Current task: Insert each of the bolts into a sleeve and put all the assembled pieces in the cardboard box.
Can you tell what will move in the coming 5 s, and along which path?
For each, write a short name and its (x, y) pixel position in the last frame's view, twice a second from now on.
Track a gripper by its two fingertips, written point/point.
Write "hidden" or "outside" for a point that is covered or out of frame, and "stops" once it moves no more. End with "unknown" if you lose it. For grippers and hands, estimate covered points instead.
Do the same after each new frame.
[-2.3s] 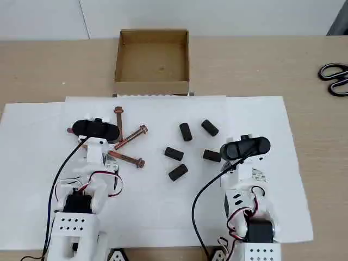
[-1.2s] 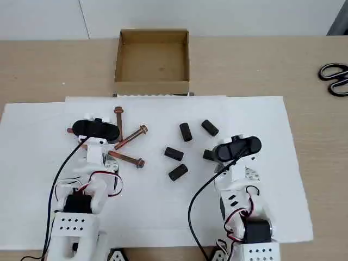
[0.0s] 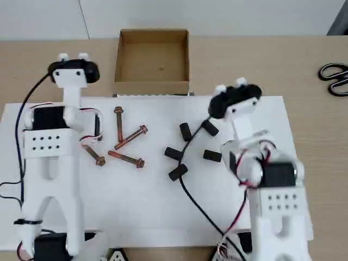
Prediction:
black cylindrical sleeve: (210, 128) (210, 128) (210, 128) (210, 128) hidden hidden hidden (221, 123) (235, 130) (239, 132) (239, 132)
left gripper: (83, 129)/(90, 129) (83, 134)/(90, 136) (82, 139)/(91, 142) (82, 141)/(91, 146) (82, 141)/(91, 146) (83, 143)/(95, 156) (83, 143)/(94, 155) (97, 128)/(107, 133) (107, 119)/(117, 121) (114, 117)/(128, 117) (117, 117)/(129, 117)
right gripper: (225, 129)/(234, 126) (215, 129)/(227, 124) (205, 129)/(220, 122) (198, 129)/(216, 121) (203, 133)/(216, 123) (207, 131)/(214, 123) (208, 121)/(216, 114) (214, 126)/(223, 118) (230, 134)/(238, 126) (233, 136)/(241, 128) (233, 136)/(241, 128)

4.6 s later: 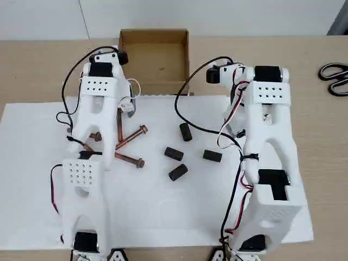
copper flange bolt: (119, 124) (121, 124) (122, 124) (134, 112) (133, 126) (133, 127) (133, 133) (133, 139) (136, 140) (140, 141) (145, 147)
black cylindrical sleeve: (239, 132) (239, 132) (239, 132) hidden (239, 128) (209, 141) hidden hidden hidden hidden hidden
left gripper: (116, 116)/(130, 116) (117, 117)/(128, 117) (119, 117)/(126, 118) (132, 104)/(138, 105) (131, 115)/(138, 116) (130, 116)/(138, 116) (125, 124)/(134, 121) (123, 132)/(132, 127) (126, 133)/(136, 128) (129, 134)/(140, 129) (132, 140)/(142, 136)
right gripper: (233, 136)/(241, 128) (233, 136)/(241, 128) (233, 136)/(241, 128) (235, 123)/(245, 117) (235, 130)/(246, 127) (205, 146)/(216, 141) (178, 159)/(188, 152) (162, 166)/(172, 158) (158, 165)/(168, 157) (155, 164)/(165, 156) (154, 164)/(164, 155)

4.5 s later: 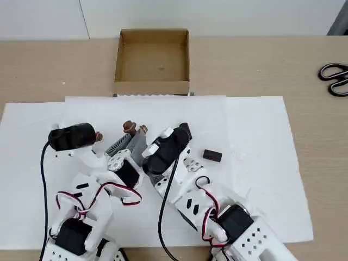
copper flange bolt: (140, 141) (145, 147) (150, 153) (154, 156) (159, 156) (161, 156) hidden hidden hidden hidden hidden
left gripper: (129, 134)/(140, 129) (132, 140)/(142, 136) (136, 145)/(145, 143) (133, 144)/(142, 143) (119, 133)/(129, 133) (105, 127)/(113, 129) (97, 133)/(102, 134) stops
right gripper: (155, 164)/(165, 156) (154, 164)/(164, 155) (153, 164)/(163, 155) (153, 163)/(163, 154) (155, 160)/(165, 151) (163, 138)/(173, 131) (170, 87)/(181, 82) (156, 58)/(165, 52) (154, 60)/(167, 41) (161, 66)/(174, 54) (169, 83)/(183, 75)

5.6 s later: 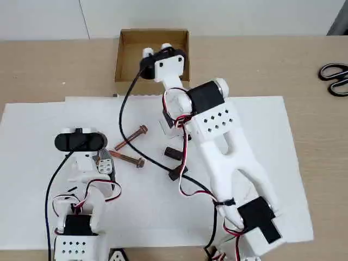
left gripper: (97, 133)/(103, 135) (97, 133)/(103, 135) (97, 133)/(103, 135) (97, 133)/(103, 135) (97, 133)/(103, 135) (105, 131)/(112, 134) (108, 129)/(115, 132) (113, 127)/(121, 132) (122, 126)/(131, 134) (129, 129)/(138, 139) (133, 131)/(140, 140)
right gripper: (172, 117)/(186, 112) (176, 137)/(190, 134) (177, 135)/(192, 131) (179, 134)/(192, 130) (181, 132)/(192, 129) (192, 122)/(203, 119) (213, 130)/(224, 127) (226, 144)/(237, 142) (229, 154)/(241, 152) (231, 158)/(242, 156) (231, 158)/(242, 156)

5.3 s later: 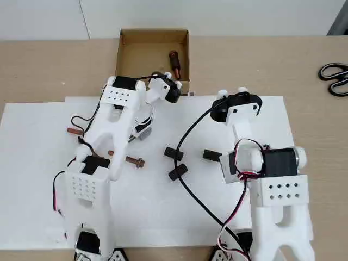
copper flange bolt: (132, 138) (133, 132) (134, 125) (135, 133) (137, 154) (138, 155) (139, 152) (140, 148) (143, 151) (147, 154) (153, 159)
black cylindrical sleeve: hidden hidden hidden (240, 160) hidden hidden hidden (164, 170) stops
left gripper: (135, 131)/(141, 138) (136, 123)/(142, 129) (137, 116)/(143, 121) (137, 121)/(144, 125) (136, 142)/(146, 143) (131, 144)/(144, 144) (128, 142)/(140, 139) (125, 139)/(136, 133) (129, 141)/(140, 136) (133, 144)/(144, 139) (137, 147)/(150, 146)
right gripper: (231, 158)/(242, 156) (232, 161)/(244, 158) (234, 163)/(246, 161) (233, 165)/(245, 162) (221, 166)/(232, 162) (186, 172)/(195, 164) (174, 174)/(183, 166) (162, 176)/(171, 167) stops

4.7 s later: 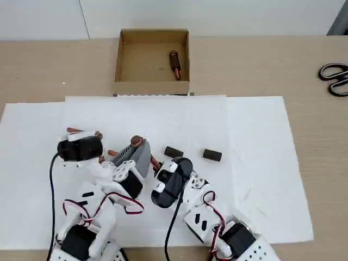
copper flange bolt: (148, 155) (156, 161) (164, 167) (167, 172) (169, 170) (186, 154) hidden hidden hidden hidden (158, 65)
black cylindrical sleeve: (163, 170) (164, 169) (165, 169) (164, 169) (165, 167) (184, 151) hidden hidden hidden hidden (157, 63)
left gripper: (135, 145)/(146, 140) (139, 149)/(152, 149) (143, 153)/(159, 159) (147, 153)/(162, 167) (131, 142)/(137, 146) (115, 146)/(121, 147) (118, 143)/(125, 146) (119, 143)/(125, 146) (112, 144)/(119, 147) (100, 147)/(107, 149) (91, 149)/(97, 151)
right gripper: (160, 177)/(169, 168) (161, 175)/(170, 167) (162, 174)/(171, 166) (161, 174)/(170, 166) (162, 172)/(171, 164) (180, 156)/(190, 149) (178, 108)/(188, 102) (165, 71)/(175, 66) (161, 60)/(172, 54) (163, 65)/(176, 58) (165, 69)/(179, 61)

